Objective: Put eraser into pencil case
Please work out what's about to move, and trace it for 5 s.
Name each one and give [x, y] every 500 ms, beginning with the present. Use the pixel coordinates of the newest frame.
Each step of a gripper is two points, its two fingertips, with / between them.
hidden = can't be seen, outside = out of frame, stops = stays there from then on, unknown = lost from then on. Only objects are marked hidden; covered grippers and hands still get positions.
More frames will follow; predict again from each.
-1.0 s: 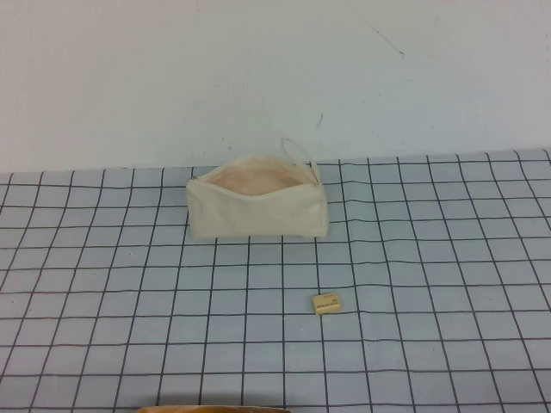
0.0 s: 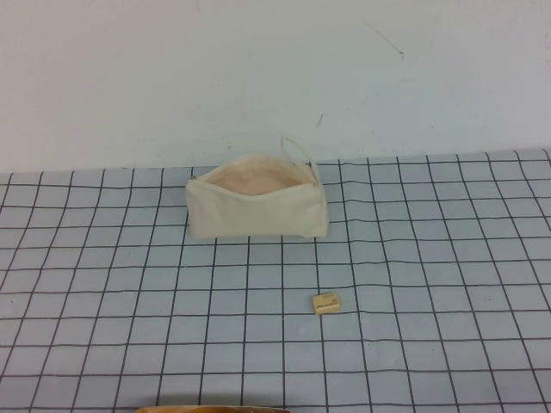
robot's right gripper: outside outside outside outside [386, 284]/[386, 284] [325, 298]/[332, 292] [305, 309]/[339, 289] [317, 310]/[337, 297] [247, 151]/[267, 136] [250, 175]/[272, 160] [304, 82]/[305, 81]

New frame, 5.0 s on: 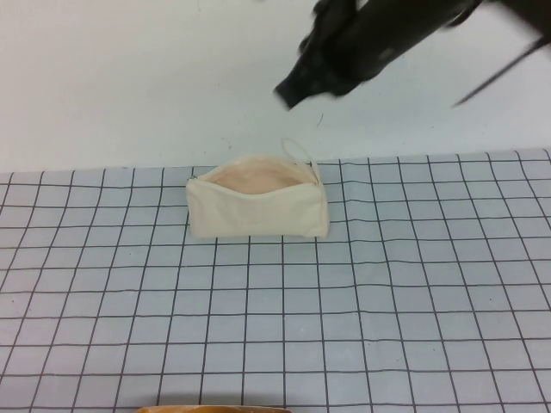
robot's right gripper: [304, 82]/[305, 81] [440, 144]/[440, 144] outside outside outside stops

